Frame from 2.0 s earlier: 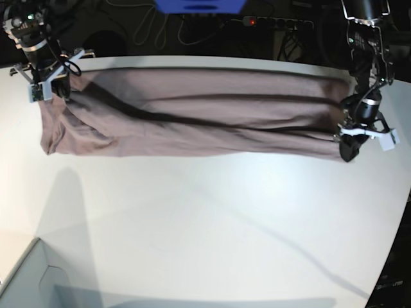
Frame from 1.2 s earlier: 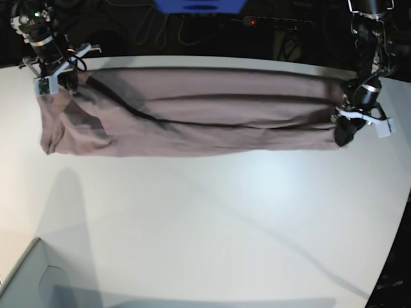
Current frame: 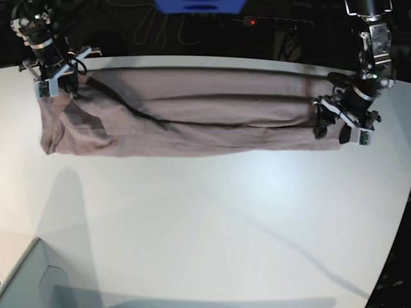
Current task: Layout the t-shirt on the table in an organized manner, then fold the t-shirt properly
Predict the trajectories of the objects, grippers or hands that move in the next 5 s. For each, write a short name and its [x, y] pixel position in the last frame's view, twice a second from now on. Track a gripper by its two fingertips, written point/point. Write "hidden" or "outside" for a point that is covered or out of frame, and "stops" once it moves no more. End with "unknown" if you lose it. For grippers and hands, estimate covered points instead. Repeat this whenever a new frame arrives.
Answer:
mauve t-shirt: [189, 111] [189, 111] [189, 111] [191, 112] [198, 117] [205, 121] [195, 114] [191, 110] stops
robot's left gripper: [341, 140]/[320, 135] [360, 140]/[339, 137] [356, 135]/[336, 133] [347, 139]/[347, 139] [352, 171]/[352, 171] [351, 199]/[351, 199] [364, 149]/[364, 149] [361, 130]/[360, 130] [353, 121]/[353, 121] [360, 122]/[360, 122] [352, 108]/[350, 108]
robot's right gripper: [74, 90]/[73, 90] [74, 90]/[73, 90] [74, 93]/[72, 94] [74, 94]/[72, 94] [72, 109]/[70, 109] [71, 113]/[69, 113] [61, 113]/[60, 113] [41, 107]/[40, 107] [40, 93]/[38, 93] [63, 92]/[62, 92] [63, 91]/[61, 91]

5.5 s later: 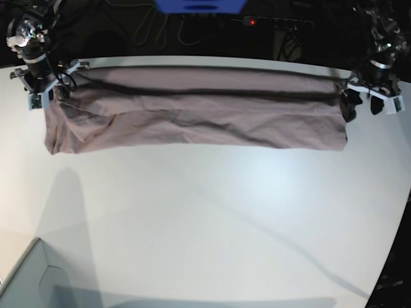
mauve t-shirt: [192, 107] [192, 107] [192, 107] [192, 108] [197, 117] [188, 121] [173, 121] [163, 122] [159, 121] stops
robot's left gripper: [372, 113]/[348, 120] [354, 121]/[331, 128] [347, 128]/[328, 134] [336, 124]/[335, 124] [364, 158]/[363, 159] [312, 159]/[311, 159] [230, 155]/[228, 155] [173, 154]/[170, 154] [166, 147]/[164, 147] [174, 170]/[148, 165] [221, 140]/[208, 137]
robot's right gripper: [67, 96]/[53, 97] [78, 113]/[64, 113] [81, 113]/[69, 113] [81, 113]/[69, 113] [84, 114]/[72, 114] [91, 115]/[78, 116] [93, 117]/[80, 118] stops

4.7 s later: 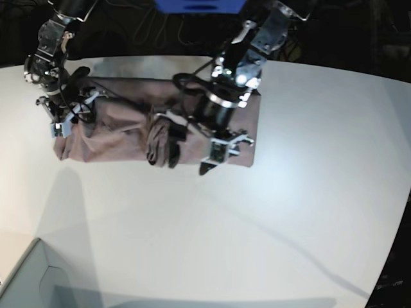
mauve t-shirt: [159, 121] [159, 121] [158, 121] [158, 122] [157, 122] [158, 123] [162, 124] [177, 127] [198, 128] [204, 126] [209, 124]
robot's left gripper: [201, 168]/[176, 162] [211, 128]/[202, 127] [154, 113]/[146, 107] [246, 168]/[236, 166] [324, 164]/[315, 166] [329, 157]/[320, 158] [328, 151]/[320, 153] [319, 131]/[311, 133] [301, 129]/[293, 132] [297, 121]/[289, 123] [321, 114]/[313, 117]
robot's right gripper: [93, 120]/[80, 120] [93, 119]/[80, 120] [83, 125]/[70, 125] [72, 137]/[53, 136] [80, 127]/[63, 126] [80, 129]/[69, 128] [78, 126]/[76, 126] [106, 154]/[102, 155] [208, 152]/[205, 155] [232, 143]/[229, 146] [241, 131]/[239, 134]

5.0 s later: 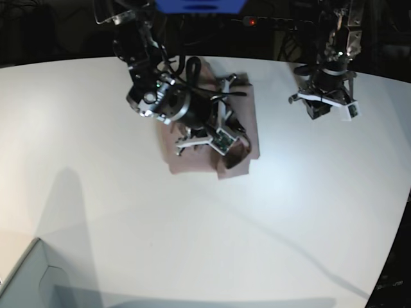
robot's left gripper: [321, 114]/[313, 117] [321, 113]/[314, 116] [322, 113]/[314, 116] [365, 121]/[358, 125] [366, 117]/[360, 121] [368, 116]/[361, 121] stops
robot's right gripper: [241, 131]/[239, 134] [250, 129]/[240, 141] [222, 82]/[208, 99] [215, 61]/[202, 75] [212, 64]/[199, 77] [210, 75]/[208, 77] [211, 95]/[211, 96] [230, 64]/[218, 77] [225, 64]/[213, 78] [215, 72]/[213, 74] [218, 94]/[217, 95]

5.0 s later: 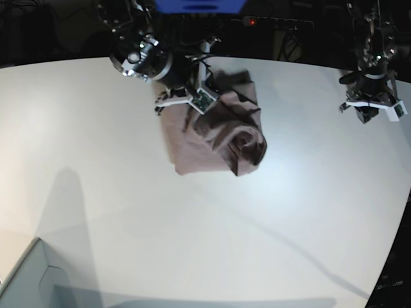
robot's right gripper: [218, 94]/[217, 95] [247, 115]/[246, 116] [243, 115]/[242, 116] [256, 128]/[242, 144] [212, 80]/[199, 95] [215, 55]/[203, 69] [226, 57]/[215, 70] [227, 66]/[220, 74] [210, 79]/[209, 81] [221, 118]/[220, 119] [221, 129]/[220, 130]

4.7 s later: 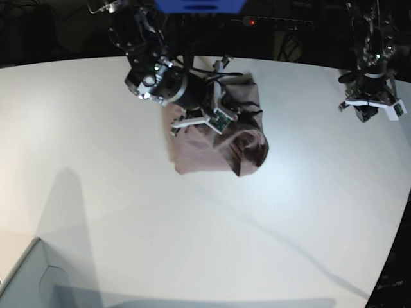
robot's left gripper: [370, 114]/[364, 119] [370, 116]/[364, 120] [371, 119]/[364, 123] [370, 119]/[364, 123] [370, 119]/[364, 124] [368, 116]/[361, 121] [366, 113]/[360, 117] [367, 113]/[360, 118] [367, 113]/[360, 118] [352, 122]/[338, 132] [378, 117]/[366, 128]
robot's right gripper: [232, 112]/[231, 114] [215, 128]/[214, 129] [216, 122]/[214, 124] [231, 106]/[214, 125] [214, 122]/[193, 140] [210, 117]/[191, 135] [215, 119]/[213, 122] [236, 66]/[235, 67] [212, 73]/[208, 79] [194, 75]/[184, 86] [218, 67]/[203, 82]

